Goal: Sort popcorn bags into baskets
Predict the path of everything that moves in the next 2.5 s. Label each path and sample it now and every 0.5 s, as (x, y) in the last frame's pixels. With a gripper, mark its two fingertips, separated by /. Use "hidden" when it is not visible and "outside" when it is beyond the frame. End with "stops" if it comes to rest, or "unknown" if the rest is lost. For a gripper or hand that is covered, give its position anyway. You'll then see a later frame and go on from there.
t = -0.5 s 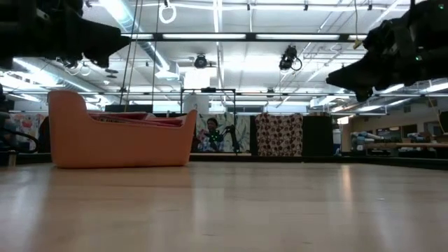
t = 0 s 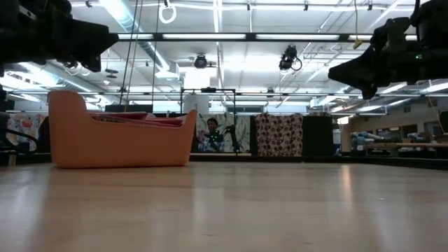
robot's left gripper: (119, 38)/(111, 31) (119, 47)/(112, 35) stops

